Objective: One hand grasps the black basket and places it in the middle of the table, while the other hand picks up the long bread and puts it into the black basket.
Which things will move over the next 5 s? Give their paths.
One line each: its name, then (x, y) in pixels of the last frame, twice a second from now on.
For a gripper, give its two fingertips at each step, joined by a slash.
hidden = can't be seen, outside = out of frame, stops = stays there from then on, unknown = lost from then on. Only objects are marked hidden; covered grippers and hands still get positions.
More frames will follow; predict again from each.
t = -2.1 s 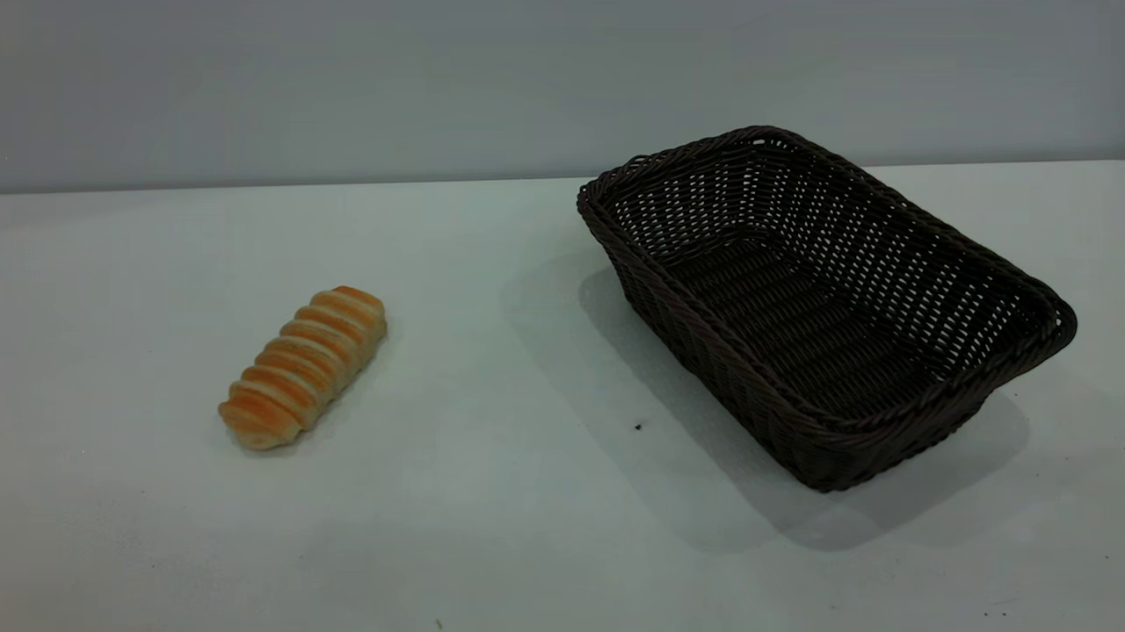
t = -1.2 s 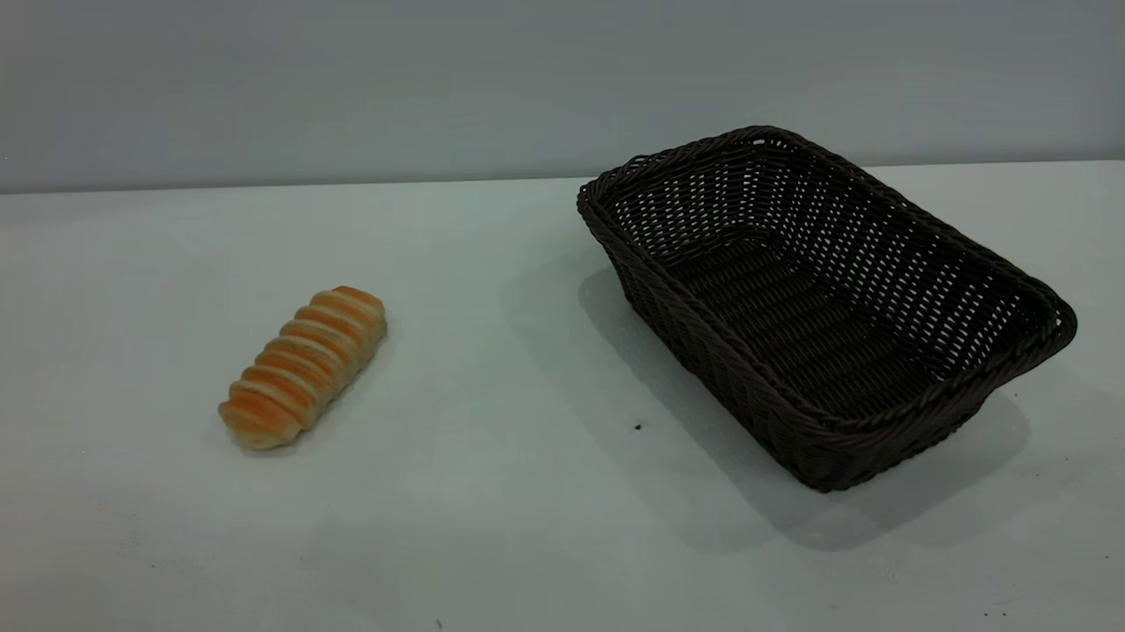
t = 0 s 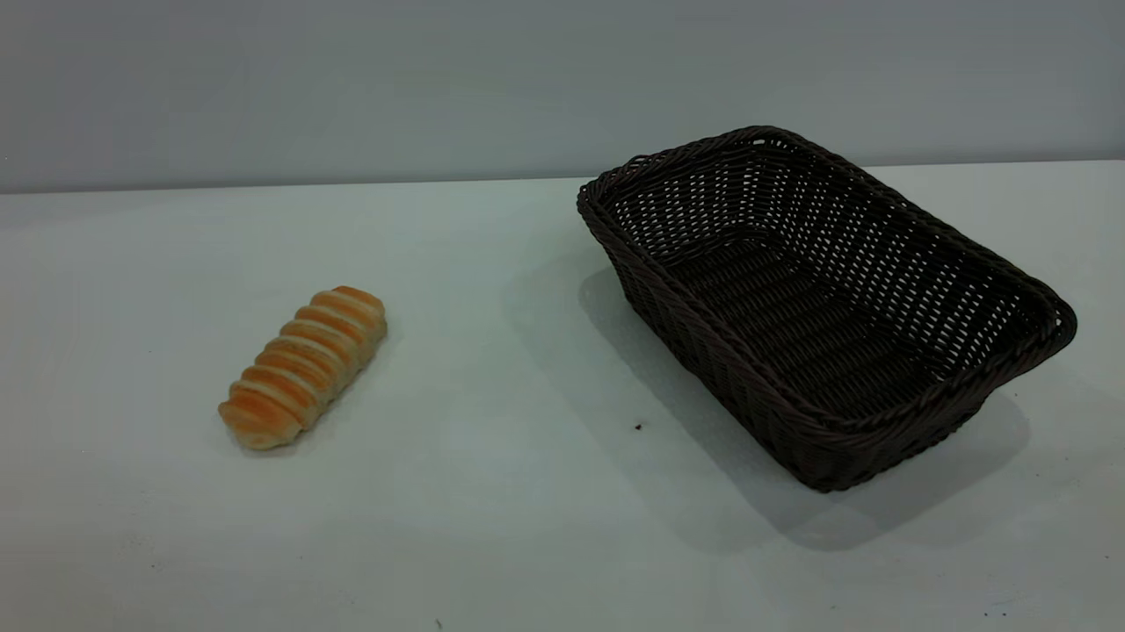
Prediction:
black wicker basket: (821, 311) (821, 311) (821, 311) (821, 311) (821, 311) (821, 311) (821, 311) (782, 285) (718, 314) (620, 393) (592, 420)
robot's right gripper: outside outside outside (1000, 295)/(1073, 332) (986, 354)/(1059, 402) (953, 350)/(1015, 405) (941, 352)/(992, 401) (958, 356)/(973, 368) (928, 322)/(944, 328) (765, 376)/(780, 379) (775, 351)/(833, 362)

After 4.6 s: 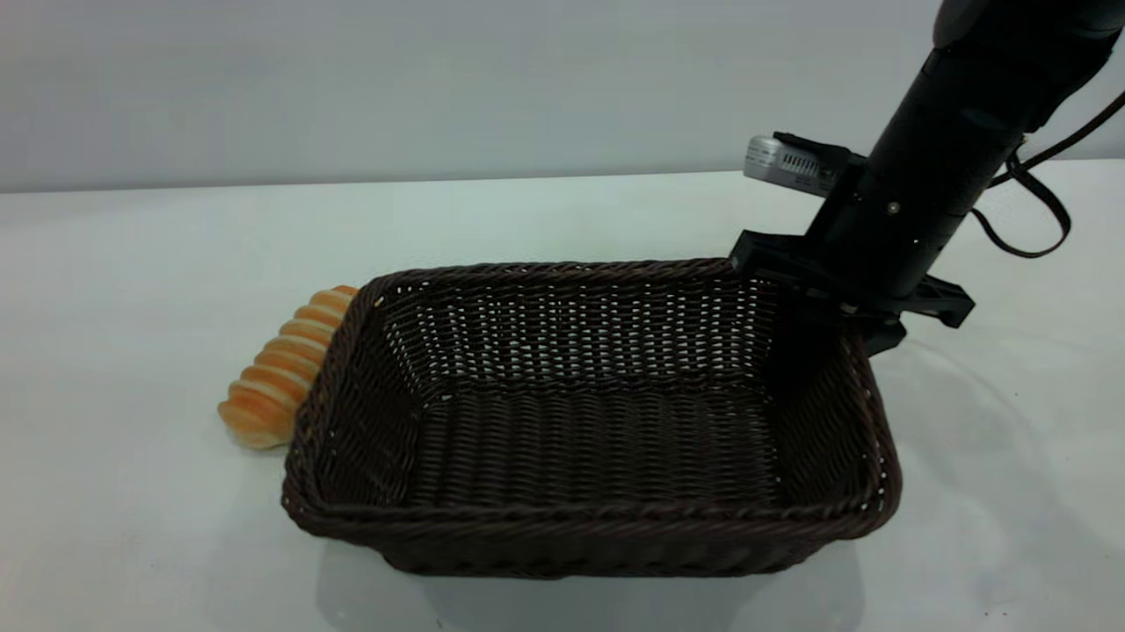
long ridged bread: (304, 367) (304, 367) (304, 367) (304, 367) (305, 368) (306, 335) (342, 204) (541, 277) (584, 440) (578, 452) (577, 453)
robot's left gripper: outside outside outside (132, 174)/(200, 161) (242, 325)/(296, 318) (283, 372)/(297, 370) (310, 183)/(315, 182) (523, 258)/(529, 259) (557, 290)/(594, 300) (324, 37)/(383, 70) outside
robot's right gripper: (772, 385)/(791, 388) (805, 284)/(868, 298) (1087, 39)/outside outside outside outside outside outside outside outside outside

